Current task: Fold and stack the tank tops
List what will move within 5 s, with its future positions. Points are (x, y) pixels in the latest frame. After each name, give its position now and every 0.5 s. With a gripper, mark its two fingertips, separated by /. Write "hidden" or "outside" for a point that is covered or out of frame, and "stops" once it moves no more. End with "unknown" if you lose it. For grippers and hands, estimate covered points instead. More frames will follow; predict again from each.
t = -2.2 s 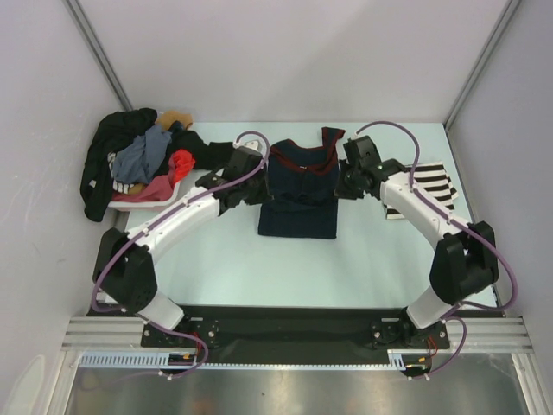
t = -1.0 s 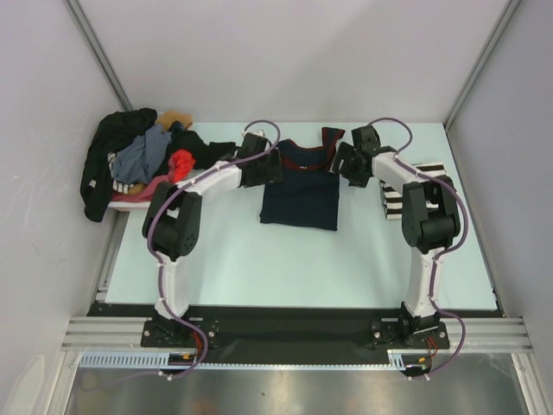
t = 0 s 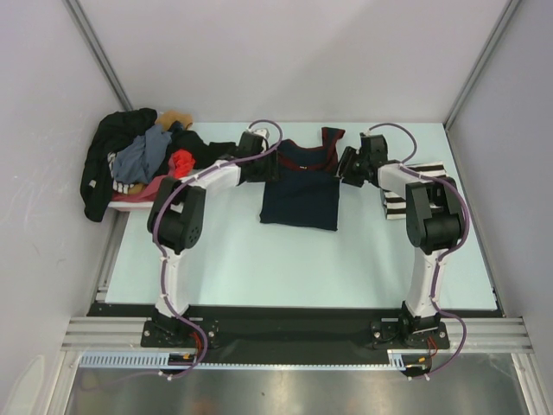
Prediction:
navy tank top with red trim: (302, 185) (302, 185) (302, 185) (302, 184) (302, 184) (302, 184) (302, 185) (302, 186) (302, 186) (302, 187) (309, 209)
robot's left gripper: (264, 178)/(280, 177) (272, 175)/(280, 175) (275, 178)/(275, 178) (268, 174)/(268, 174) (260, 166)/(275, 166) (262, 179)/(278, 180) (281, 217)/(283, 217) (259, 222)/(268, 220) (251, 227)/(267, 225) (264, 224)/(266, 224) (271, 251)/(271, 251)
robot's right gripper: (331, 176)/(342, 180) (335, 179)/(335, 179) (334, 178)/(334, 178) (335, 173)/(335, 173) (331, 167)/(339, 171) (337, 190)/(341, 192) (320, 219)/(320, 219) (336, 217)/(338, 219) (328, 229)/(339, 232) (333, 230)/(333, 230) (339, 255)/(339, 255)

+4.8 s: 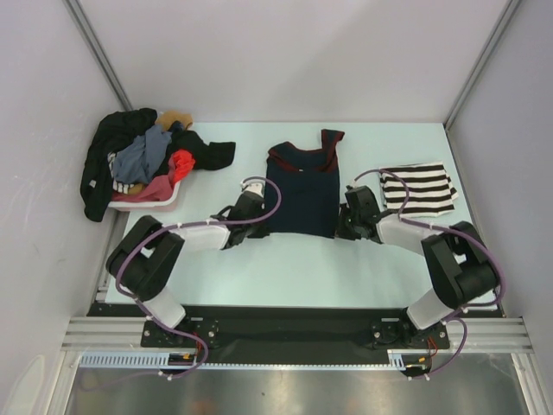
navy tank top with red trim: (302, 190) (315, 230) (314, 246) stops
robot's left gripper: (267, 230)/(267, 230) (277, 278)/(277, 278) (273, 305)/(285, 306) (249, 295)/(270, 294) (241, 253)/(255, 249) (269, 232)/(278, 228) (274, 214)/(281, 209) (266, 204)/(276, 198) (274, 201)/(278, 198) (286, 183)/(287, 183) (271, 172)/(292, 170)
robot's right gripper: (334, 235)/(334, 235) (341, 288)/(341, 288) (353, 294)/(371, 299) (318, 244)/(333, 245) (296, 252)/(298, 252) (300, 280)/(300, 280) (298, 280)/(298, 280) (297, 280)/(297, 280) stops

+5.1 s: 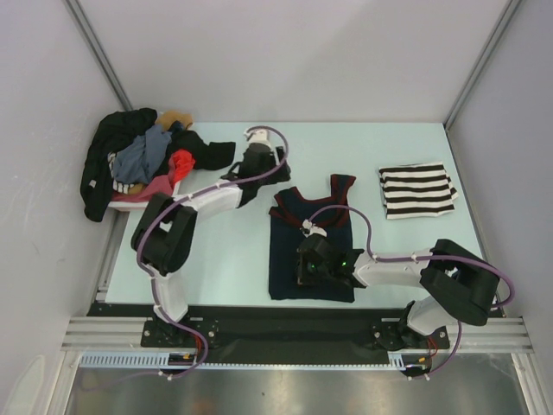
robot's left gripper: (268, 173)/(288, 170) (266, 213)/(277, 201) (268, 220)/(278, 204) (283, 208)/(292, 195) (289, 190)/(293, 185) (295, 177)/(295, 176) (287, 172)/(295, 167) (250, 160)/(269, 153) (244, 216)/(267, 213) (246, 245)/(268, 245) (241, 250)/(264, 249)
robot's right gripper: (293, 280)/(293, 280) (293, 280)/(293, 280) (292, 280)/(292, 280) (291, 280)/(291, 280) (287, 280)/(287, 280) (286, 280)/(286, 280) (285, 280)/(285, 280) (287, 279)/(292, 279) (329, 236)/(350, 240) (344, 193)/(366, 205) (325, 181)/(328, 182)

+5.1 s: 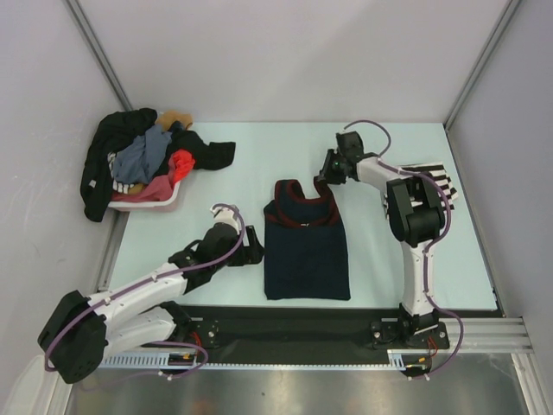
navy tank top with red trim: (306, 245) (306, 245) (306, 245) (306, 245) (306, 245) (305, 246) (305, 247) (305, 243) (303, 226) (304, 217) (305, 209)
robot's left gripper: (240, 251)/(263, 250) (236, 254)/(260, 251) (245, 264)/(269, 263) (251, 286)/(271, 286) (261, 289)/(275, 288) (267, 294)/(279, 294) (270, 297)/(270, 297) (267, 297)/(267, 297) (263, 247)/(263, 247) (265, 209)/(265, 209) (275, 184)/(275, 184)
robot's right gripper: (319, 180)/(322, 181) (314, 183)/(335, 183) (336, 207)/(358, 211) (339, 277)/(355, 281) (342, 300)/(350, 302) (343, 296)/(349, 297) (347, 298)/(347, 298) (346, 291)/(346, 291) (344, 243)/(344, 243) (346, 197)/(346, 197) (347, 178)/(347, 178)

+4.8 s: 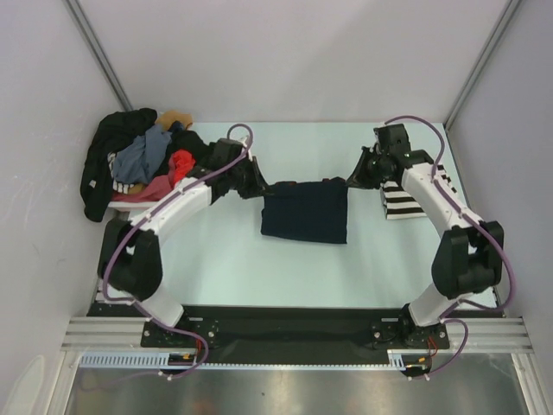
navy tank top with red trim: (305, 212) (304, 203) stops
robot's left gripper: (271, 192)/(271, 192) (275, 174)/(275, 174) (269, 178)/(280, 174) (262, 159)/(278, 156) (292, 200)/(292, 200) (274, 212)/(274, 212) (275, 182)/(275, 182) (278, 184)/(278, 184) (246, 173)/(267, 167) (257, 207)/(279, 203) (273, 203)/(282, 201)
robot's right gripper: (347, 184)/(347, 184) (343, 166)/(343, 166) (338, 168)/(343, 172) (343, 169)/(343, 169) (316, 204)/(316, 204) (325, 212)/(325, 212) (321, 177)/(321, 177) (326, 180)/(326, 180) (340, 164)/(356, 175) (334, 185)/(351, 194) (328, 184)/(337, 188)

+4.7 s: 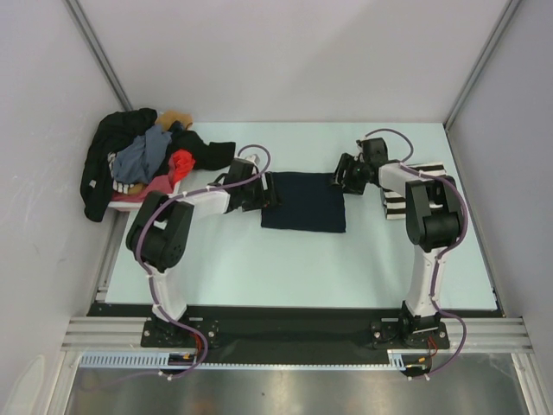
navy tank top with red trim: (304, 202) (310, 201) (319, 199) (346, 195) (371, 187) (397, 177) (415, 174) (418, 178) (417, 183) stops
robot's left gripper: (263, 207)/(282, 202) (280, 201)/(280, 201) (294, 203)/(294, 203) (329, 197)/(329, 197) (336, 197)/(336, 197) (372, 181)/(372, 181) (401, 185)/(401, 185) (399, 188)/(399, 188) (385, 200)/(401, 194) (357, 178)/(378, 174) (300, 189)/(322, 187)
robot's right gripper: (329, 186)/(342, 191) (332, 186)/(332, 186) (343, 184)/(343, 184) (359, 172)/(359, 172) (366, 169)/(366, 169) (388, 157)/(388, 157) (427, 152)/(427, 152) (431, 155)/(431, 155) (437, 160)/(448, 174) (446, 141)/(448, 143) (386, 174)/(386, 174)

